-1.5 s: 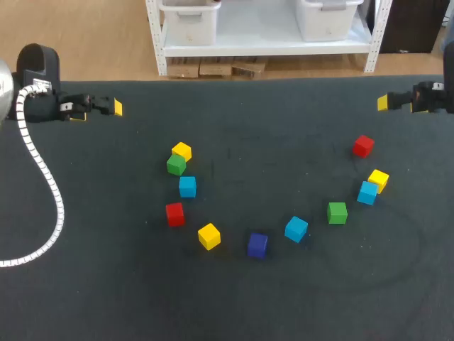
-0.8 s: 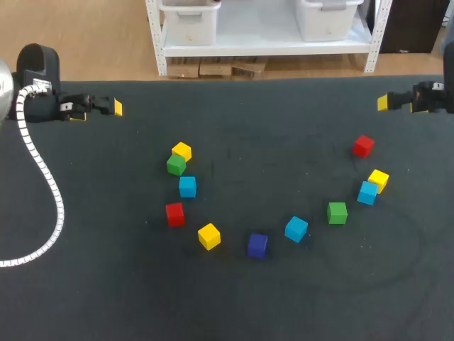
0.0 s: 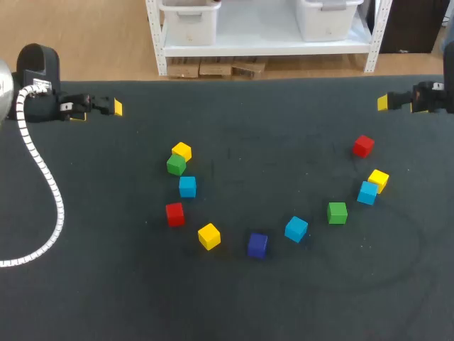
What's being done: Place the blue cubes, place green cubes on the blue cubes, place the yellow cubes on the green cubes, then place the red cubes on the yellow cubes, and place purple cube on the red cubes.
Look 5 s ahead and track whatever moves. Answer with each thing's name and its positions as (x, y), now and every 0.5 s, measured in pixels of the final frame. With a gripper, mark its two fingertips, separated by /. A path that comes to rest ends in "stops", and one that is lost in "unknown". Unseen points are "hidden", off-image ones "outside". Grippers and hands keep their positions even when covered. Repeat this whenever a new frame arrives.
robot's right gripper: (381, 107)/(412, 109) (381, 107)/(412, 109) (391, 108)/(403, 108) (385, 115)/(406, 114) (372, 138)/(401, 122) (378, 169)/(404, 144) (375, 191)/(395, 164) (360, 204)/(376, 178) (358, 202)/(373, 183) (359, 200)/(373, 181) (361, 199)/(373, 182)

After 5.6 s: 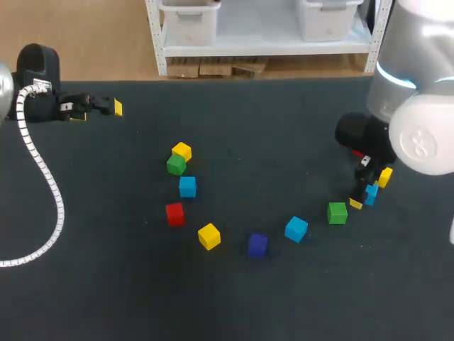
blue cube: (367, 193) (366, 193) (359, 179) (342, 170) (319, 170) (303, 170) (298, 169) (294, 170) (291, 169) stops
robot's right gripper: (358, 206)/(374, 180) (364, 197)/(370, 188) (360, 184)/(363, 173) (335, 165)/(336, 154) (313, 168)/(311, 157) (307, 174)/(304, 164) (298, 172)/(296, 162) (295, 175)/(293, 164) (290, 173)/(289, 163) (289, 176)/(288, 157) (292, 176)/(291, 148)

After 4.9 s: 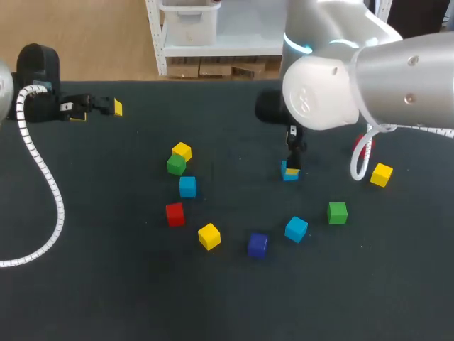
robot's right gripper: (292, 172)/(292, 144) (292, 177)/(291, 152) (292, 172)/(292, 162) (289, 173)/(290, 156) (302, 155)/(312, 128) (307, 168)/(322, 141) (302, 194)/(320, 164) (303, 197)/(322, 168) (305, 205)/(324, 176) (296, 227)/(319, 198) (287, 243)/(312, 215)

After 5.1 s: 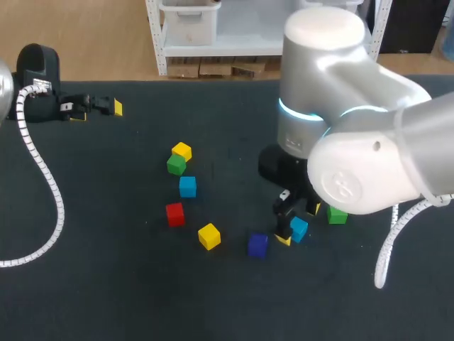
blue cube: (296, 229) (296, 229) (297, 226) (287, 209) (277, 192) (272, 178) (272, 170) stops
robot's right gripper: (287, 242)/(312, 214) (292, 238)/(308, 219) (293, 232)/(300, 222) (274, 219)/(277, 206) (270, 201)/(270, 189) (271, 184)/(271, 173) (272, 176)/(271, 166) stops

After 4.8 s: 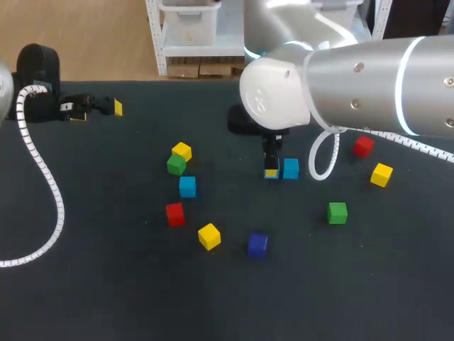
robot's right gripper: (271, 175)/(271, 165) (272, 175)/(272, 166) (272, 176)/(272, 166) (271, 174)/(271, 164) (271, 174)/(271, 165) (272, 174)/(272, 165) (272, 175)/(272, 165) (271, 179)/(270, 154) (275, 162)/(277, 134) (289, 152)/(296, 122) (304, 151)/(314, 118)

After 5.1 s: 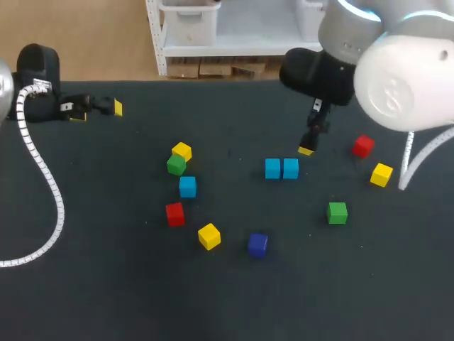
robot's right gripper: (306, 151)/(316, 118) (307, 154)/(318, 118) (298, 151)/(313, 120) (301, 126)/(320, 97) (320, 96)/(350, 74) (345, 74)/(380, 61) (360, 69)/(397, 55) (358, 69)/(397, 55) (357, 69)/(397, 55) (372, 59)/(412, 45) (399, 53)/(440, 34)

